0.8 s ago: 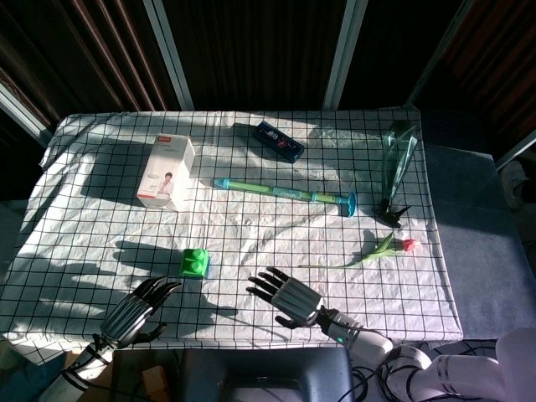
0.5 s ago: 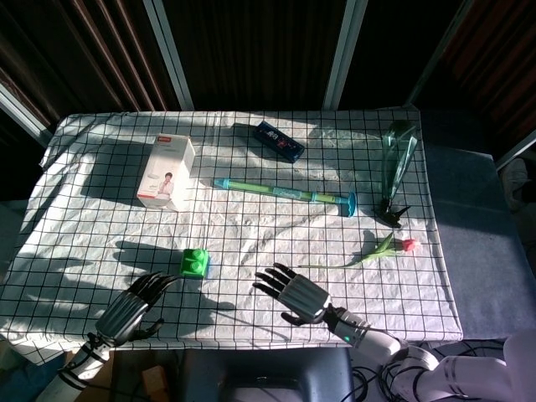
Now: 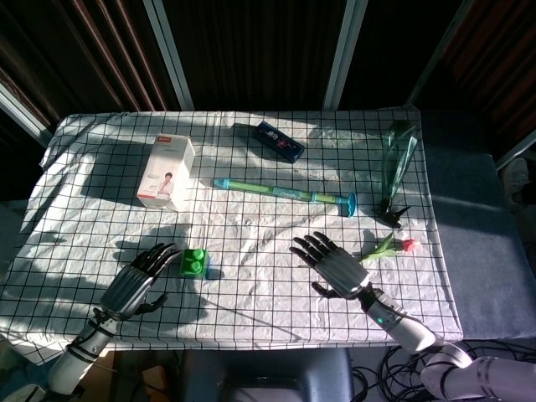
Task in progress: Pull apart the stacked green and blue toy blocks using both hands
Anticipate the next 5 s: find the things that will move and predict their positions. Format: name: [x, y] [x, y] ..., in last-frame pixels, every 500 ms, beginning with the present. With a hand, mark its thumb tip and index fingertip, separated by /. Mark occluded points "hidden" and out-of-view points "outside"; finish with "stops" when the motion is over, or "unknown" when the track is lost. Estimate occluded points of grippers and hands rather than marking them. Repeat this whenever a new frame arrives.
green toy block: [194, 263] [194, 263] [194, 263] [193, 263] [190, 260] [188, 257] [195, 253] [199, 255] [201, 255] [200, 254] [185, 245]
blue toy block: [198, 267] [198, 267] [198, 267] [198, 267] [197, 264] [202, 260] [211, 255] [215, 255] [218, 256] [224, 255] [249, 245]
left robot hand: [166, 294]/[181, 251] [193, 284]/[209, 243] [196, 283]/[213, 244] [197, 279]/[210, 248] [195, 274]/[202, 247] [193, 271]/[194, 240] [201, 266]/[202, 234] [204, 269]/[206, 234] [206, 270]/[208, 236] [206, 269]/[208, 235] [192, 260]/[193, 226]
right robot hand: [312, 284]/[290, 248] [332, 260]/[315, 220] [338, 255]/[321, 214] [340, 255]/[324, 214] [335, 254]/[320, 212] [309, 251]/[297, 206] [265, 258]/[251, 209] [230, 267]/[217, 218] [232, 264]/[221, 231] [237, 260]/[227, 240] [260, 254]/[248, 232]

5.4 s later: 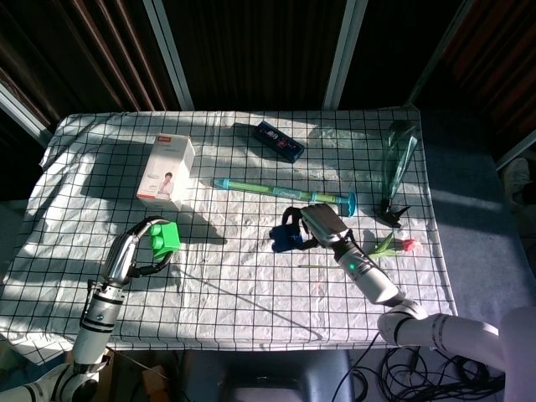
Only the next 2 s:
green toy block: [165, 239] [174, 262] [186, 266] [200, 270] [199, 270]
blue toy block: [286, 238] [307, 243] [297, 247] [292, 250] [293, 250]
left robot hand: [172, 253]/[170, 222] [179, 273]/[184, 248] [180, 279]/[182, 233] [153, 284]/[154, 235] [87, 296]/[85, 248]
right robot hand: [297, 247]/[283, 225] [317, 250]/[306, 231] [315, 243]/[304, 203] [350, 249]/[341, 204] [441, 282]/[444, 234]

